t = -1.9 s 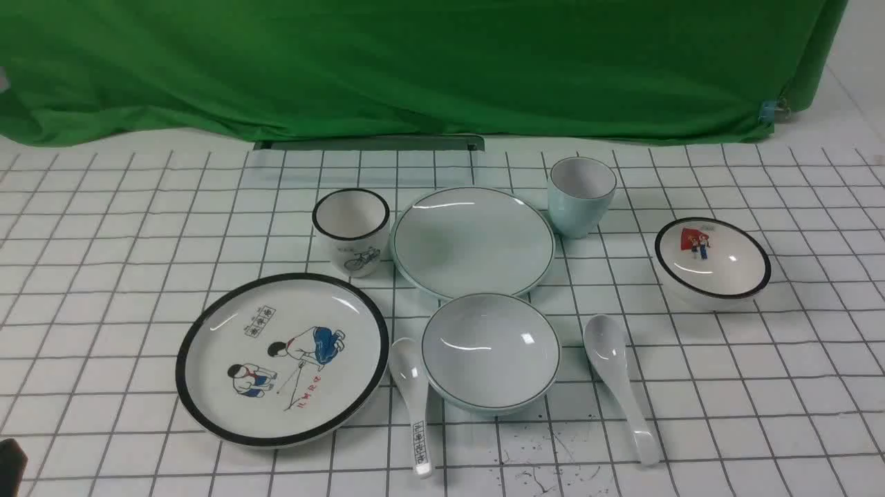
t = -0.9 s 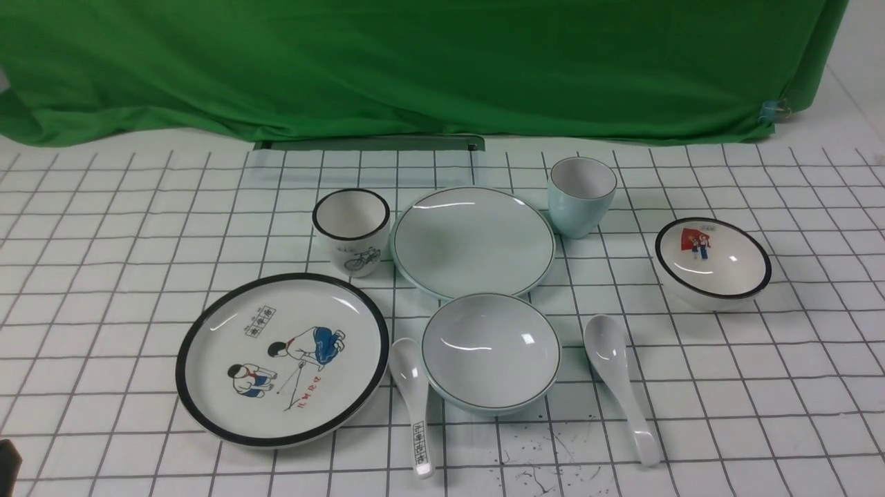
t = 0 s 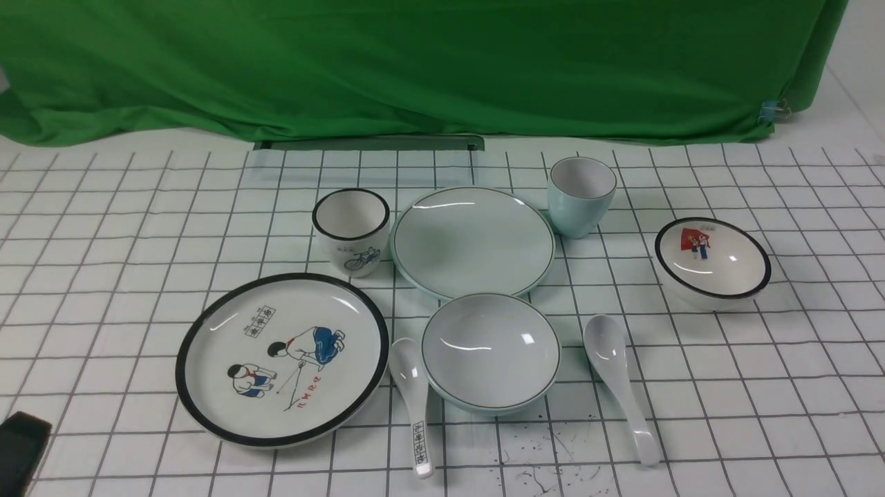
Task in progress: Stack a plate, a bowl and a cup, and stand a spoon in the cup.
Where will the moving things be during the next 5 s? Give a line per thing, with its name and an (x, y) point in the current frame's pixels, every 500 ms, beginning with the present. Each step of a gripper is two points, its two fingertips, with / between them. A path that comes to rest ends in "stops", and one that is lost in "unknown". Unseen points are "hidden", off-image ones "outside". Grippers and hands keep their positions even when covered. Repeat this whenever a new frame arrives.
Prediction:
pale blue bowl: (491, 353) (491, 353) (491, 353) (491, 353) (491, 353) (492, 345) (496, 305) (498, 239) (479, 217) (472, 211) (473, 213)
robot's left gripper: (31, 430)/(32, 429) outside outside (234, 345)/(236, 346) (278, 333)/(280, 335) (282, 323)/(284, 325) (288, 309)/(290, 310) (290, 304)/(292, 306) (292, 287)/(294, 288) (290, 277)/(292, 279) (289, 277)/(291, 278)
robot's right gripper: outside outside outside (782, 363)/(783, 362) (614, 330)/(635, 315) (540, 341)/(575, 321) (536, 341)/(544, 337) (546, 223)/(552, 220) (509, 200)/(515, 199) (521, 211)/(527, 211) (519, 209)/(526, 209)

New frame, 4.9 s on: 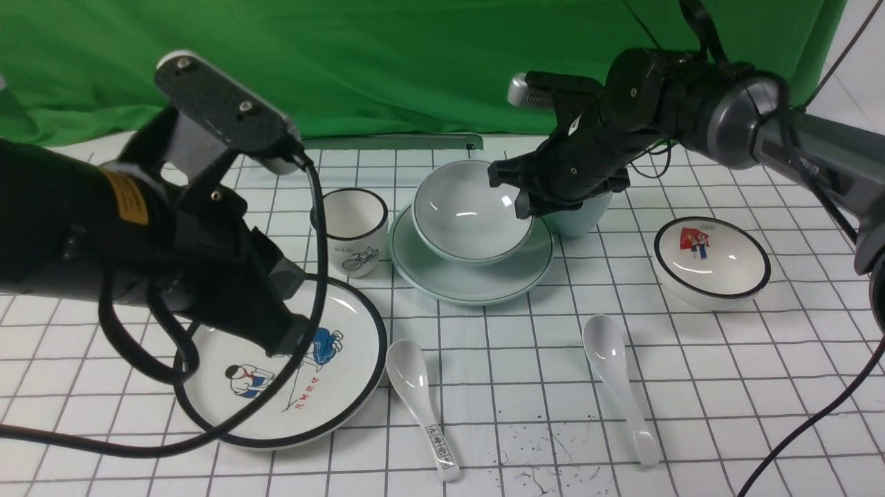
pale blue cup: (581, 196) (581, 196) (581, 196) (581, 196) (581, 196) (561, 197) (528, 200) (496, 202) (481, 205) stops
robot's left gripper: (289, 277)/(291, 278) (289, 277)/(291, 278) (289, 277)/(291, 279) (290, 276)/(292, 277) (296, 260)/(298, 262) (298, 253)/(300, 254) stops
robot's right gripper: (519, 209)/(526, 209) (515, 206)/(528, 206) (524, 191)/(562, 189) (595, 108)/(638, 97) (600, 167)/(639, 158) (594, 188)/(603, 186) (581, 91)/(589, 89) (492, 168)/(499, 165) (501, 192)/(508, 189) (490, 188)/(517, 177) (548, 112)/(598, 88)

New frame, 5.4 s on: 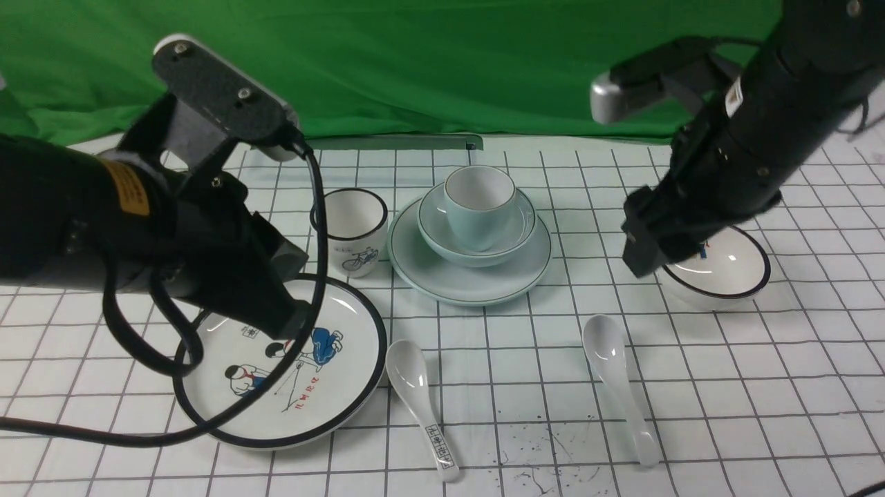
plain pale ceramic spoon: (619, 384) (619, 384) (616, 385) (613, 351) (617, 261) (554, 121) (544, 169) (563, 191) (576, 200) (551, 224) (532, 235)
robot's right gripper: (633, 259)/(684, 229) (640, 392)/(692, 367) (595, 443)/(642, 412) (610, 442)/(630, 428) (654, 311)/(660, 305) (602, 151)/(605, 143) (600, 180)/(601, 172) (580, 223)/(585, 220) (574, 250)/(580, 252) (538, 260)/(544, 263) (521, 255)/(526, 258)

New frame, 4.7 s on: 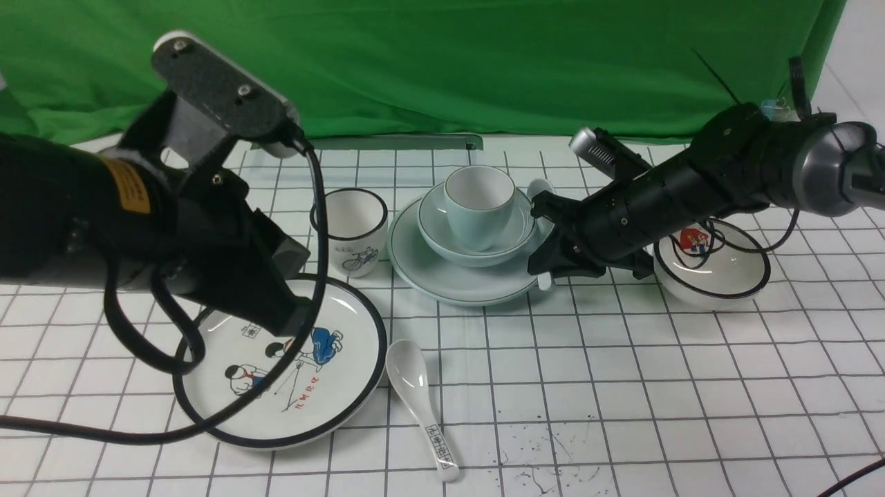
plain pale ceramic spoon: (541, 232) (526, 236) (512, 241) stops
robot's left gripper: (293, 255)/(295, 256) (293, 255)/(295, 256) (293, 255)/(295, 256) (280, 256)/(282, 258) (109, 326)/(112, 327) (36, 351)/(39, 352) stops
robot's right gripper: (534, 266)/(539, 269) (513, 254)/(518, 257) (498, 255)/(527, 271) (634, 182)/(643, 180) (800, 74)/(806, 71) outside outside outside outside outside outside

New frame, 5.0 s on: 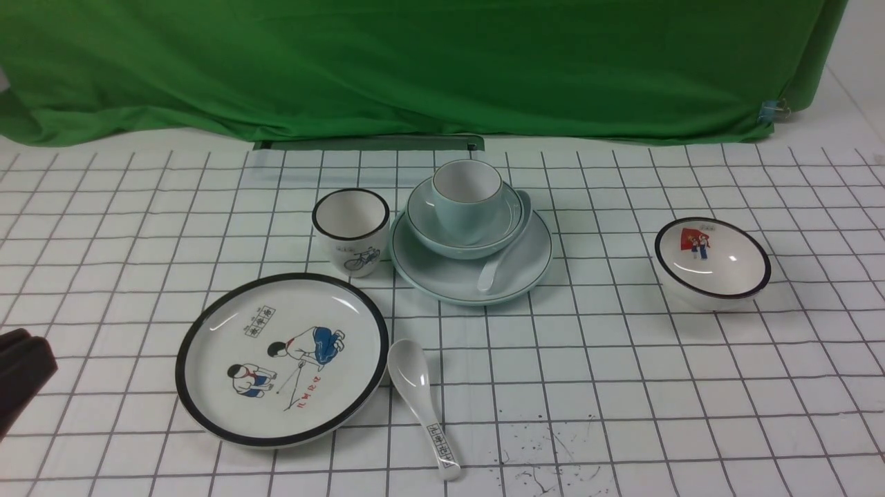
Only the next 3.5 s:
robot's left gripper: (35, 350)/(38, 352) (36, 350)/(39, 352) outside outside stops

